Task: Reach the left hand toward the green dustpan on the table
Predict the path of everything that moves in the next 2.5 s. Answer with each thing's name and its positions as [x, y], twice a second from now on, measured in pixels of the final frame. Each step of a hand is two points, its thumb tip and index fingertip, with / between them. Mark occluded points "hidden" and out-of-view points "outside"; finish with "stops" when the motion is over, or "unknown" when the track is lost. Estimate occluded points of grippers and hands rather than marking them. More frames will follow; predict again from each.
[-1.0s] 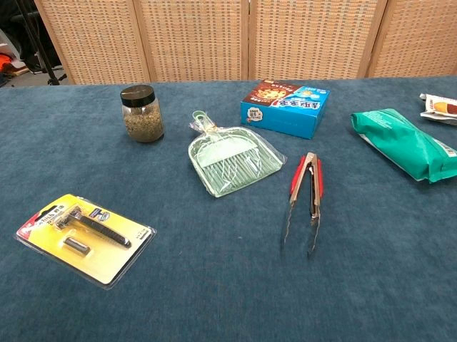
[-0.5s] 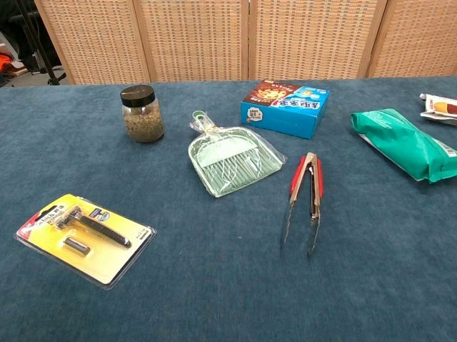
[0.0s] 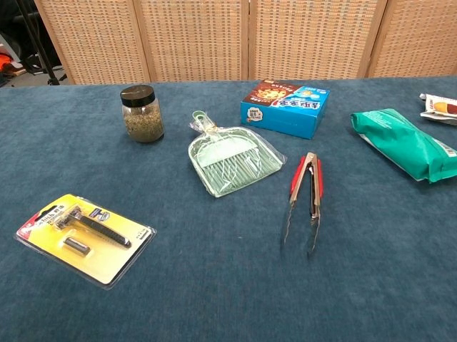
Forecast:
left robot hand: outside outside [41, 120]/[89, 67] [110, 138]/[154, 99] [166, 169]/[205, 139] [182, 188]/[220, 157]

